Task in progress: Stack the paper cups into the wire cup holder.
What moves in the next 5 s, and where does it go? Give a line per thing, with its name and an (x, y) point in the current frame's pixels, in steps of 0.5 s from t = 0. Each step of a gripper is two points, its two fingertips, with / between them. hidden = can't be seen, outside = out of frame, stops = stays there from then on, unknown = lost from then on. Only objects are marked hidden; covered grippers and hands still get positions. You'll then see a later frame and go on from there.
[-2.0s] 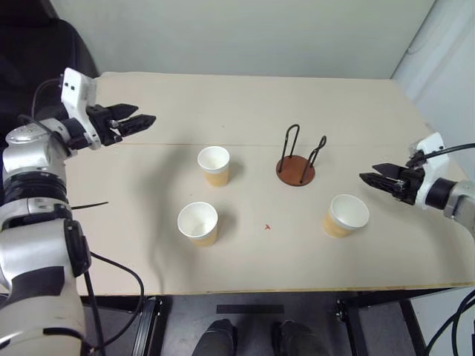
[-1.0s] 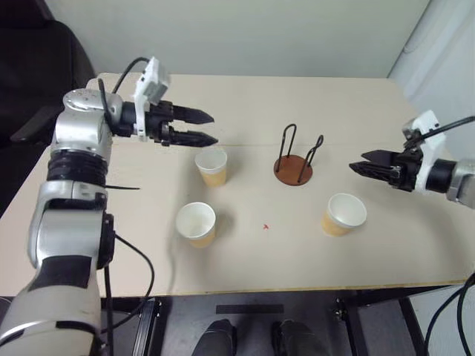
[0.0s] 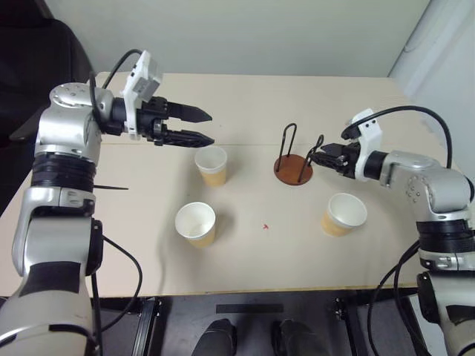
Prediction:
wire cup holder with wooden base: (298, 159) (296, 158) (295, 156) (276, 172) (274, 183) (270, 195) (271, 202) (272, 207) stops
left gripper: (212, 119)/(215, 141) (210, 120)/(213, 142) (206, 125)/(208, 147) (204, 141)/(204, 163) (203, 145)/(203, 167) (203, 147)/(203, 168) (204, 147)/(204, 169) (204, 146)/(204, 168) (205, 143)/(206, 166) (207, 139)/(208, 161) (203, 128)/(205, 153)
right gripper: (319, 147)/(309, 156) (309, 148)/(301, 154) (304, 150)/(300, 153) (286, 163)/(283, 167) (284, 175)/(281, 179) (280, 187)/(277, 191) (283, 196)/(279, 205) (288, 206)/(281, 223) (296, 199)/(286, 221) (306, 189)/(298, 210) (327, 167)/(318, 188)

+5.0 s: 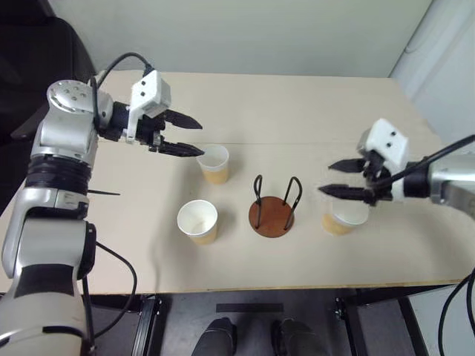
tan and white paper cup: (213, 165) (213, 165) (213, 165) (213, 165) (215, 164) (210, 159) (228, 149) (246, 138) (263, 133) (269, 145) (277, 161)
left gripper: (203, 128)/(205, 153) (204, 133)/(200, 160) (195, 148)/(189, 174) (209, 149)/(202, 174) (212, 160)/(209, 173) (212, 169)/(210, 173) (226, 157)/(226, 162) (241, 145)/(242, 152) (257, 137)/(259, 146) (262, 148)/(263, 157) (269, 164)/(270, 173)
right gripper: (327, 167)/(318, 188) (331, 148)/(321, 171) (334, 142)/(324, 167) (326, 138)/(318, 165) (327, 142)/(318, 168) (327, 143)/(318, 169) (329, 146)/(319, 177) (330, 148)/(319, 184) (332, 151)/(321, 191) stops

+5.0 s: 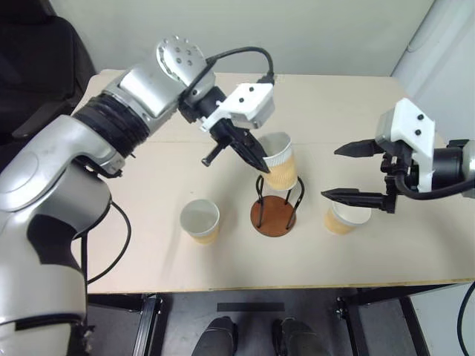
tan and white paper cup: (277, 161) (272, 177) (273, 200) stops
left gripper: (269, 164)/(270, 173) (265, 180)/(265, 188) (282, 173)/(266, 193) (263, 170)/(249, 192) (237, 171)/(224, 195) (211, 171)/(200, 198) (200, 199)/(185, 225) (191, 215)/(174, 239) (190, 225)/(176, 242) (189, 234)/(186, 238) (192, 226)/(189, 230)
right gripper: (333, 153)/(321, 193) (335, 154)/(322, 194) (337, 154)/(323, 194) (332, 155)/(319, 196) (326, 157)/(314, 197) (321, 158)/(310, 199) (306, 162)/(299, 206) (295, 167)/(292, 212) (290, 170)/(288, 216) stops

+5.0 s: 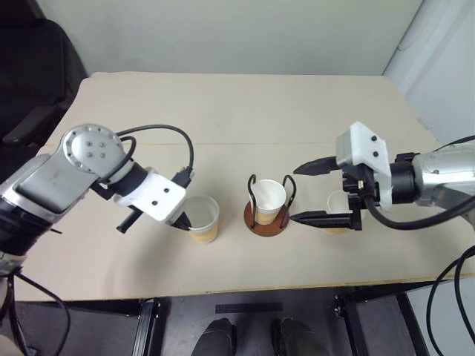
tan and white paper cup: (200, 218) (206, 208) (228, 172) (249, 143) (266, 143) (275, 156) (272, 170) (275, 177) (275, 196) stops
left gripper: (192, 226)/(189, 230) (199, 214)/(197, 219) (220, 177)/(219, 182) (240, 147)/(239, 153) (255, 146)/(253, 152) (264, 157)/(262, 164) (261, 171)/(260, 177) (263, 178)/(261, 184) (281, 168)/(256, 194) (279, 125)/(263, 167) (248, 106)/(240, 149)
right gripper: (292, 173)/(289, 217) (297, 173)/(292, 217) (303, 174)/(299, 218) (308, 174)/(304, 218) (310, 176)/(305, 219) (312, 177)/(306, 220) (313, 179)/(307, 222) (315, 178)/(308, 220) (316, 177)/(308, 220) (321, 177)/(311, 218) (342, 188)/(335, 230)

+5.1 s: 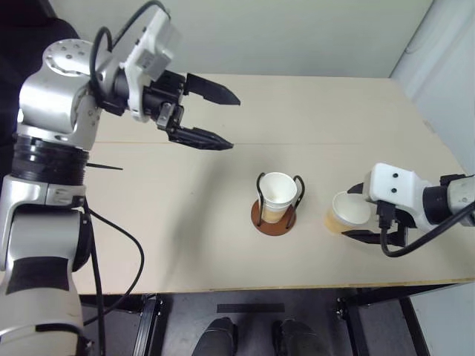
tan and white paper cup: (346, 214) (346, 214) (345, 214) (342, 212) (345, 196) (355, 143) (310, 132) (286, 155) (282, 172) (278, 184) (273, 192)
left gripper: (240, 104)/(234, 146) (234, 105)/(228, 147) (225, 113)/(221, 155) (217, 118)/(214, 158) (213, 119)/(210, 158) (214, 125)/(212, 163) (219, 127)/(217, 165) (220, 128)/(217, 166) (219, 129)/(217, 167) (218, 127)/(216, 165) (212, 121)/(214, 158)
right gripper: (347, 191)/(341, 233) (340, 199)/(338, 237) (336, 210)/(336, 236) (337, 217)/(334, 224) (341, 202)/(337, 209) (353, 152)/(347, 161) (310, 142)/(305, 152) (288, 163)/(284, 174) (284, 179)/(283, 190) (281, 171)/(281, 190) (294, 141)/(289, 171)

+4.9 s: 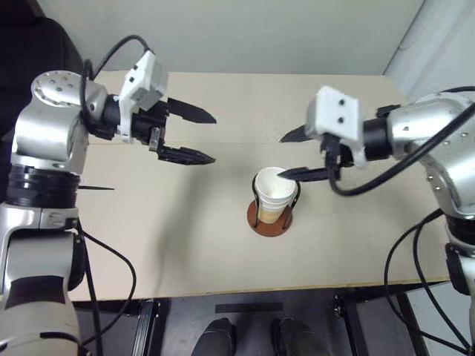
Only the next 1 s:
left gripper: (217, 122)/(216, 160) (194, 119)/(206, 148) (183, 116)/(200, 139)
right gripper: (279, 141)/(277, 174) (353, 139)/(335, 159) (355, 154)/(337, 171)

